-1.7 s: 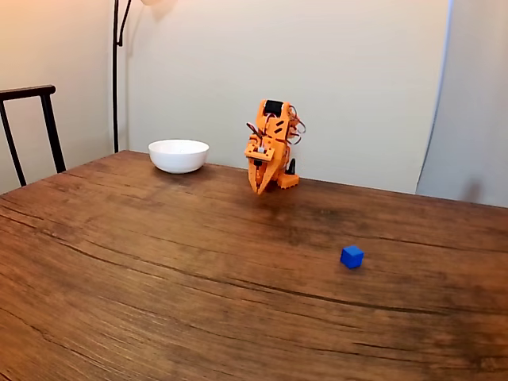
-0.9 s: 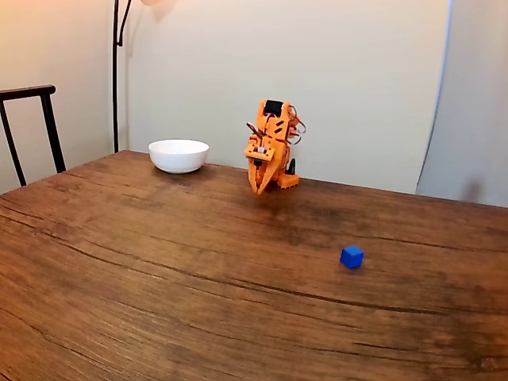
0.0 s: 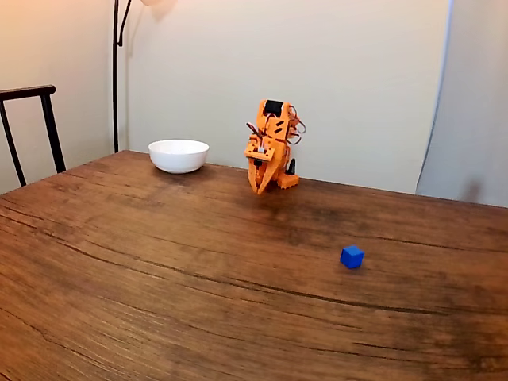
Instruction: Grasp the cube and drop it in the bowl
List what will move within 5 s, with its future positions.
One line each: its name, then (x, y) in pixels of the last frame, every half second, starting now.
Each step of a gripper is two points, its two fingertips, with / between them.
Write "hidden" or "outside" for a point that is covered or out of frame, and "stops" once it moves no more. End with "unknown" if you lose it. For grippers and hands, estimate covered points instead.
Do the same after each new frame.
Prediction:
gripper: (259, 189)/(259, 189) (259, 189)/(259, 189) (259, 189)/(259, 189) (266, 187)/(266, 187) (271, 150)/(271, 150) (278, 135)/(278, 135) (291, 145)/(291, 145) (310, 161)/(310, 161) (337, 182)/(337, 182) (355, 202)/(355, 202) (380, 222)/(348, 230)

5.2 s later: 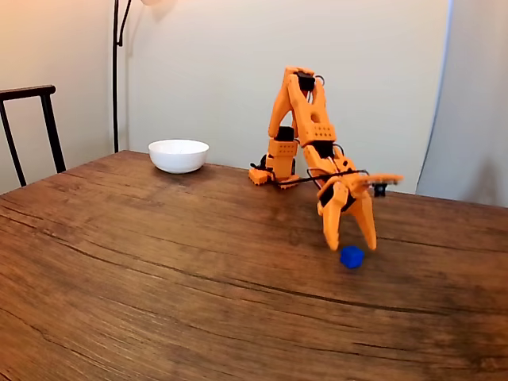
blue cube: (352, 256) (352, 256) (352, 256) (352, 256) (352, 256) (351, 256) (351, 256) (353, 256) (356, 254) (354, 237) (299, 175)
gripper: (386, 229)/(346, 241) (385, 236)/(342, 247) (384, 239)/(350, 247) (373, 243)/(349, 248) (371, 244)/(353, 248) (368, 244)/(349, 248) (369, 244)/(351, 247) (369, 243)/(357, 245) (374, 238)/(363, 240) (372, 221)/(359, 224) (308, 141)/(294, 144)

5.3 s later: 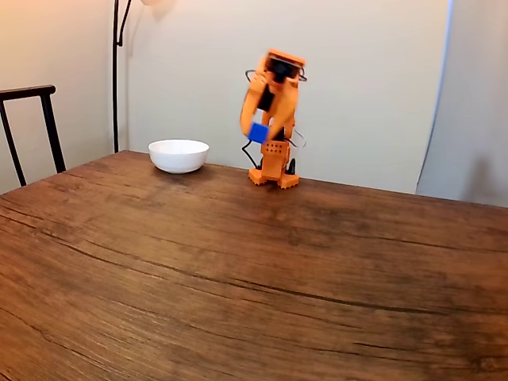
blue cube: (258, 133) (214, 104) (191, 78) (192, 113) (194, 132) hidden hidden hidden hidden hidden hidden
gripper: (268, 114)/(255, 117) (214, 82)/(206, 85) (189, 63)/(188, 67) (185, 104)/(189, 107) (187, 128)/(191, 131) (185, 133)/(195, 138) (174, 134)/(174, 134) (193, 137)/(193, 137) (240, 129)/(240, 129) (250, 164)/(250, 164) (248, 180)/(248, 180)

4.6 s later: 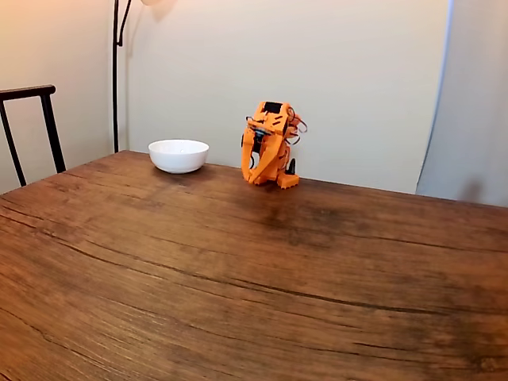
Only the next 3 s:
gripper: (249, 164)/(249, 164) (249, 183)/(249, 183) (253, 188)/(253, 188) stops

